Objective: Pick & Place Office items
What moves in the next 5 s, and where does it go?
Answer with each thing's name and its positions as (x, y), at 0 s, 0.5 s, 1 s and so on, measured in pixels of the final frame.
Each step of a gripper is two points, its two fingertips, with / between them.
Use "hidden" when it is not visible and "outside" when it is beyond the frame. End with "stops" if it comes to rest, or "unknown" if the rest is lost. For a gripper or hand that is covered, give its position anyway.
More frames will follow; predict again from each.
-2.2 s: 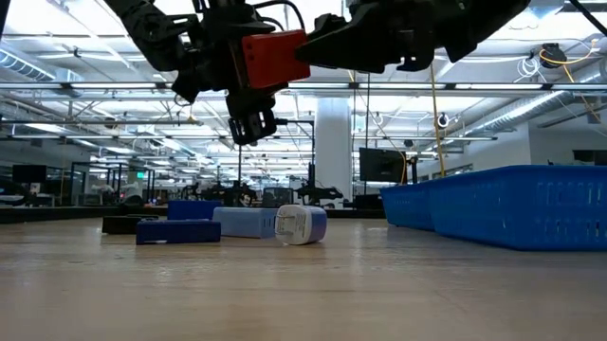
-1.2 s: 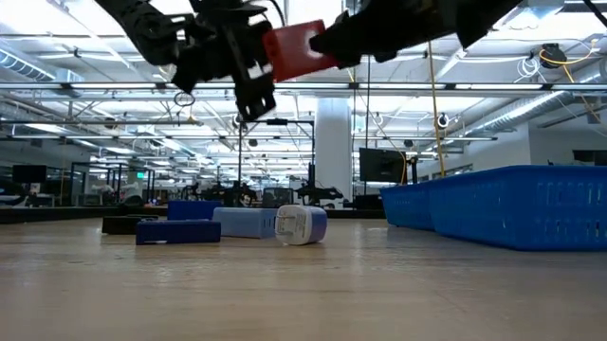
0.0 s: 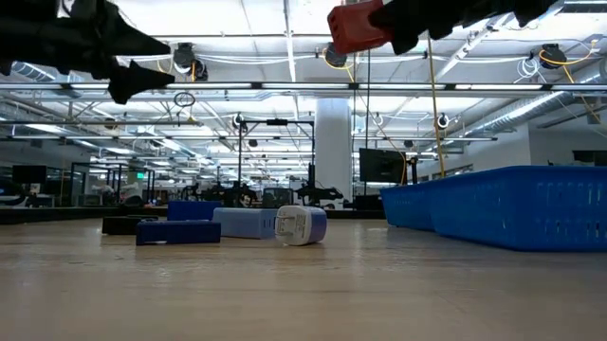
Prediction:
red charger block: (360, 27) (362, 17) (362, 20) (361, 24) (391, 95) (410, 145) (414, 166) (417, 173) (421, 181) (424, 189) hidden
robot's left gripper: (177, 80)/(172, 52) (172, 89)/(165, 63) (167, 106)/(166, 86) (165, 125)/(161, 120) stops
robot's right gripper: (375, 13)/(367, 22) (375, 2)/(368, 12) (374, 10)/(368, 19) (371, 14)/(366, 23) (399, 86)/(396, 89) (415, 139)/(408, 136) (423, 158)/(414, 156) (421, 159)/(413, 156) (433, 167)/(424, 165) (439, 182)/(430, 179) (434, 184)/(423, 181)

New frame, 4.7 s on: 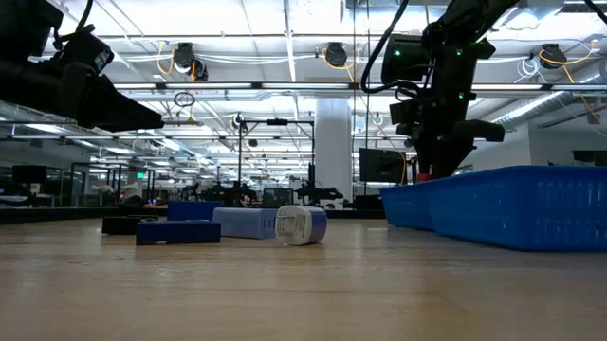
red charger block: (426, 192) hidden hidden hidden hidden hidden hidden (434, 180) (437, 182) (442, 185) hidden
robot's right gripper: (438, 184)/(429, 182) (433, 184)/(419, 180) (427, 177)/(416, 170) (426, 143)/(417, 143) (445, 177)/(435, 176) (442, 185)/(437, 184) (435, 176)/(435, 176) (423, 168)/(423, 168) (427, 161)/(427, 161) (434, 160)/(434, 160) (441, 169)/(440, 169)

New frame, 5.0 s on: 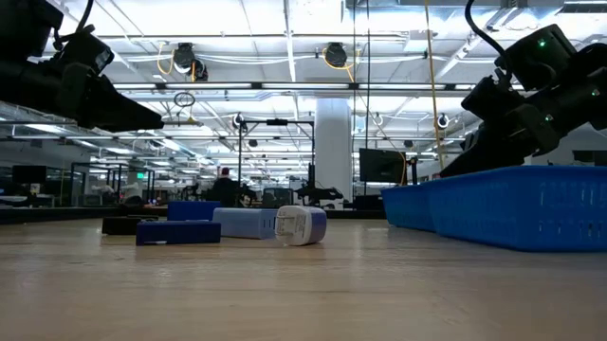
pale blue USB charger: (245, 223) (245, 223) (245, 223) (245, 223) (245, 223) (245, 223) (245, 223) (235, 221) (227, 218) (220, 212) (193, 220)
robot's left gripper: (165, 125)/(161, 120) (165, 125)/(161, 120) (167, 118)/(164, 111) (168, 113)/(168, 89) (167, 113)/(170, 82) (189, 99)/(184, 61) (231, 169)/(228, 139) (264, 203)/(267, 206) (246, 181)/(251, 193) (255, 229)/(257, 235) (244, 196)/(240, 188)
robot's right gripper: (441, 169)/(440, 169) (440, 164)/(438, 166) (422, 66)/(418, 77) (435, 28)/(421, 50) (446, 11)/(426, 37) (445, 16)/(425, 41) (444, 20)/(425, 45) (444, 20)/(425, 45) (444, 24)/(424, 48) stops

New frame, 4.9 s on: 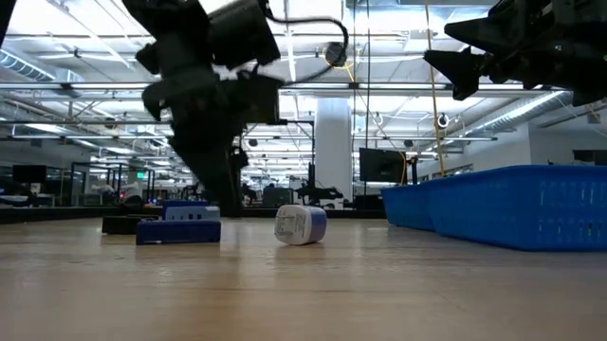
pale blue USB charger: (193, 220) (193, 220) (193, 220) (193, 220) (193, 220) (192, 220) (223, 190) (274, 139) (296, 119) (296, 118) (298, 113)
robot's left gripper: (238, 216)/(232, 210) (229, 177)/(238, 166) (192, 197)/(224, 185) (172, 221)/(211, 215) (170, 240)/(206, 239) (174, 240)/(208, 240) (207, 216)/(223, 216) (286, 125)/(294, 131) (290, 121)/(295, 133) (291, 118)/(294, 131) (298, 117)/(302, 129)
robot's right gripper: (444, 26)/(424, 50) (444, 27)/(424, 51) (444, 28)/(424, 52) (443, 28)/(424, 51) (444, 28)/(424, 51) (444, 28)/(424, 51) (443, 31)/(424, 54) (406, 69)/(401, 94) (319, 80)/(323, 109) (304, 95)/(311, 123) (305, 100)/(309, 116)

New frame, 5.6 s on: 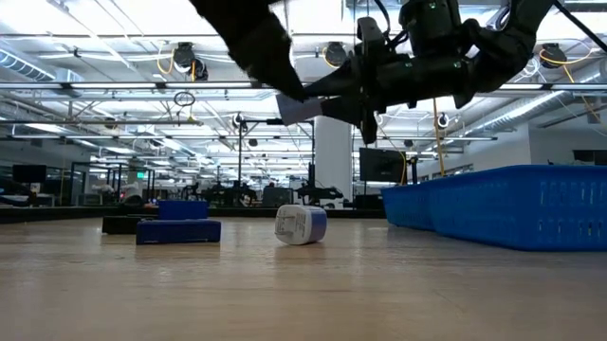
pale blue USB charger: (301, 105) (333, 76) (433, 101) (472, 136) (471, 158) (469, 166) (471, 168) (471, 169) (467, 173) (462, 183) hidden
robot's left gripper: (296, 84)/(307, 98) (262, 44)/(258, 19) (220, 58)/(215, 31) (220, 62)/(216, 37) stops
robot's right gripper: (308, 91)/(310, 104) (337, 60)/(337, 73) (441, 90)/(446, 96) (471, 120)/(478, 123) (470, 145)/(479, 146) (465, 152)/(474, 153) (465, 144)/(475, 145) (471, 154)/(481, 155) (466, 160)/(476, 160) (460, 166)/(470, 167) (464, 184)/(474, 185)

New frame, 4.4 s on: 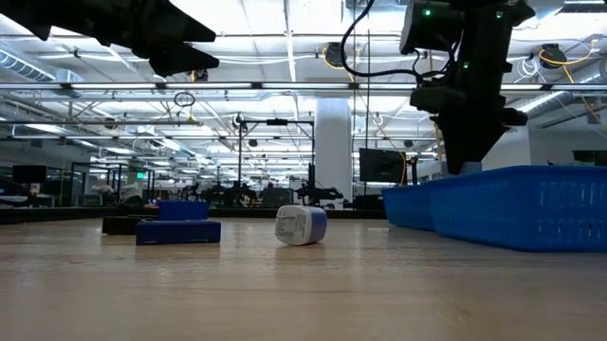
robot's left gripper: (220, 62)/(217, 37) (221, 62)/(217, 36) (220, 61)/(217, 37) (221, 62)/(217, 37) (221, 62)/(217, 36) (221, 62)/(217, 37) (221, 62)/(217, 36) (221, 62)/(217, 36) (224, 48)/(220, 18) (225, 18)/outside (254, 78)/(247, 30)
robot's right gripper: (460, 166)/(470, 167) (463, 181)/(473, 182) (462, 184)/(472, 185) (462, 184)/(472, 185) (460, 192)/(470, 194) (449, 189)/(468, 193) (442, 155)/(458, 164) (420, 87)/(425, 101) outside/(425, 4) (464, 7)/(442, 29) (463, 7)/(442, 29)

